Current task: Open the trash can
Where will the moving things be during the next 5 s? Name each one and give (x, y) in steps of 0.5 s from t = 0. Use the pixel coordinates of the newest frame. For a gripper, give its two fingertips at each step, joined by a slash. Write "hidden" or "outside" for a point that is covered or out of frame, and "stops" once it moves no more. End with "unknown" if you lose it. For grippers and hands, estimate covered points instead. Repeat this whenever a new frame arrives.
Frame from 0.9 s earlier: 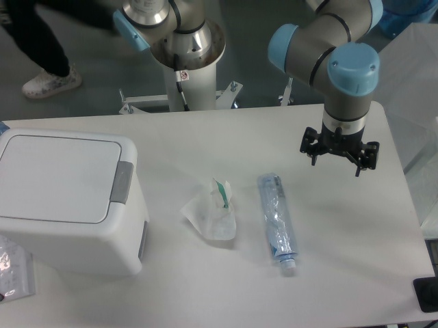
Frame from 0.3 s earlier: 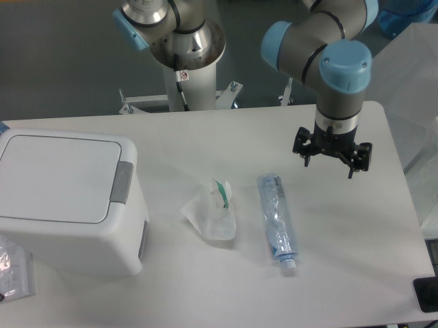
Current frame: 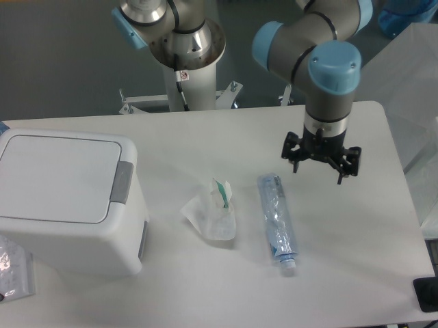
white trash can lid: (58, 178) (58, 178) (58, 178) (58, 178) (58, 178) (58, 178) (58, 178) (58, 178) (58, 178) (56, 178) (34, 170)
gripper: (341, 178)/(301, 169) (311, 196)/(266, 195) (267, 204)/(219, 200) (243, 199)/(192, 196) (217, 185)/(163, 177) (214, 190)/(162, 182) (194, 191)/(142, 183) (186, 190)/(136, 181) (187, 194)/(138, 185) (185, 198)/(136, 189) (184, 199)/(135, 190)

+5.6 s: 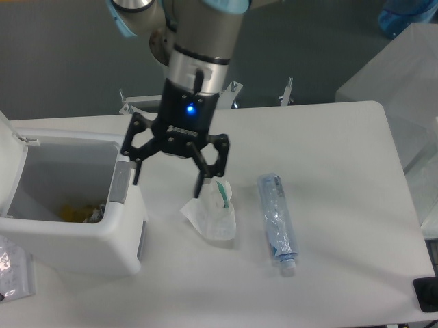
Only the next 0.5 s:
gripper: (196, 194)/(140, 184) (294, 186)/(241, 184)

